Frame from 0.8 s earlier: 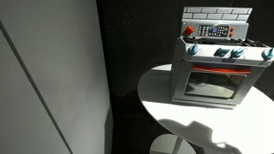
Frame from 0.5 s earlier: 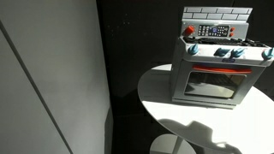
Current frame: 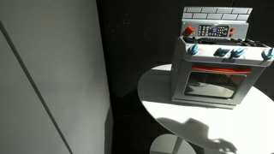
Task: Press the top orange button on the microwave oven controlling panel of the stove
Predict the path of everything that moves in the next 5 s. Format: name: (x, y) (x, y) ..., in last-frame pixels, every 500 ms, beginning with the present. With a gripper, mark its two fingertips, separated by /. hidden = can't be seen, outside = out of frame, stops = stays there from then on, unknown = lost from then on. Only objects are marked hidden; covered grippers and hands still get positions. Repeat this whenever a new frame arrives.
black robot gripper: outside outside outside (245, 32)/(271, 33) (240, 30)/(265, 31) (239, 30)/(263, 31) (235, 29)/(258, 31) (232, 28)/(254, 31) (230, 28)/(250, 32) (229, 28)/(249, 32) (229, 28)/(248, 33)

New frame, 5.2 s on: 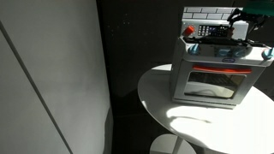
black robot gripper: (229, 28)/(248, 33) (233, 28)/(253, 32) (236, 28)/(258, 31) (238, 28)/(260, 31) (237, 29)/(260, 32) (236, 30)/(259, 32) (234, 31)/(257, 33) (232, 30)/(255, 32) (234, 29)/(257, 31) (248, 29)/(265, 30) (268, 28)/(272, 31)

